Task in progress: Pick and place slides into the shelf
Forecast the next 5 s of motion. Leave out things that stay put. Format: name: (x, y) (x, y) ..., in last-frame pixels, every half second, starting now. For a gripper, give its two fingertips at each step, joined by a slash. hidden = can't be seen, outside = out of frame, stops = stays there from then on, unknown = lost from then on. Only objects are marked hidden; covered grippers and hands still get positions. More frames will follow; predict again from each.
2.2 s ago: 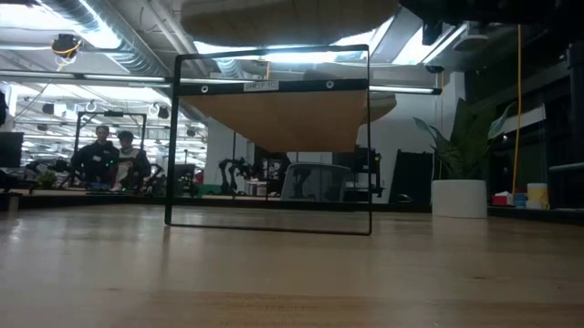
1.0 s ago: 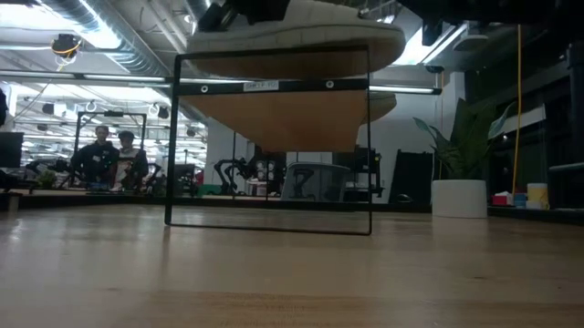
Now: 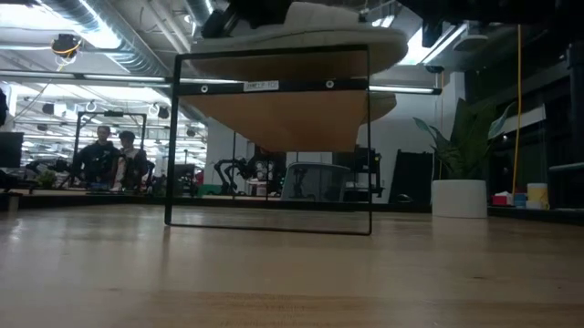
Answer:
robot's left gripper: (308, 16)/(308, 16) (306, 20)/(306, 20) (306, 20)/(306, 20) (306, 19)/(305, 20) (309, 16)/(305, 22) (312, 14)/(303, 27) (310, 18)/(300, 29) (318, 34)/(308, 45) (322, 29)/(314, 41) (324, 27)/(317, 38) (319, 35)/(311, 46)

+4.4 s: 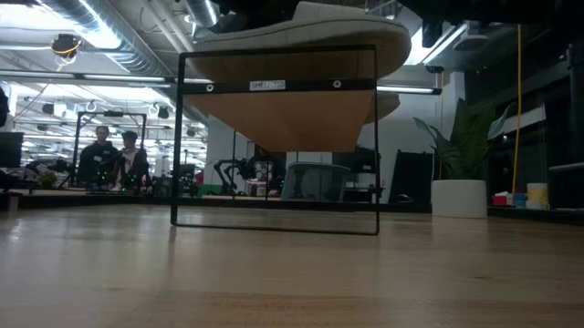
white slide sandal: (303, 46) (304, 52) (305, 56) (305, 56) (304, 57) (303, 57) (300, 58) stops
robot's left gripper: (325, 24)/(318, 35) (321, 32)/(313, 43) (316, 41)/(306, 52) (316, 38)/(306, 49) (315, 35)/(304, 46) (311, 41)/(301, 51) (308, 38)/(298, 48) (302, 38)/(292, 48) (292, 34)/(282, 44) (299, 10)/(291, 19) outside

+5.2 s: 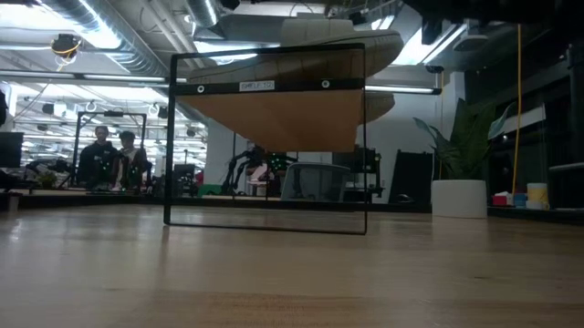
robot's right gripper: outside outside outside (374, 18)/(374, 18) (381, 41)/(381, 41) (366, 34)/(366, 35) (361, 37)/(360, 39) (354, 52)/(348, 56) (345, 59)/(341, 62) (346, 56)/(345, 56) (347, 53)/(347, 53)

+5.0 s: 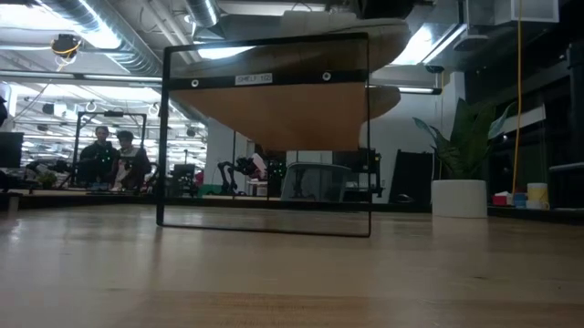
white slide sandal: (300, 51) (304, 51) (308, 52) stops
robot's left gripper: outside outside outside outside outside outside outside outside outside (186, 7)/(186, 7) (161, 31)/(161, 31)
robot's right gripper: (347, 53)/(347, 53) (356, 47)/(356, 47) (361, 53)/(360, 56) (353, 18)/(352, 22) (377, 0)/(377, 1) (380, 43)/(380, 43) (374, 42)/(374, 43) outside outside outside outside

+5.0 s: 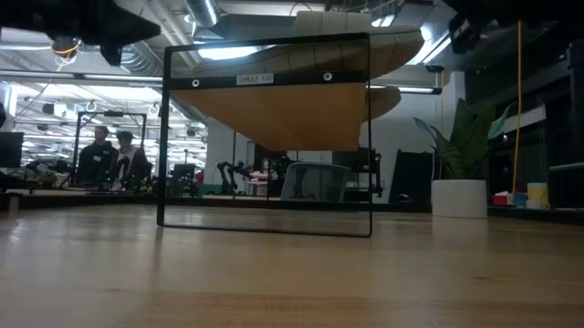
robot's left gripper: (161, 31)/(161, 31) (166, 81)/(166, 81) (166, 93)/(166, 93) stops
robot's right gripper: outside (445, 18)/(445, 18) (457, 35)/(456, 36) (459, 53)/(458, 53) (482, 36)/(479, 37) (493, 44)/(490, 46) stops

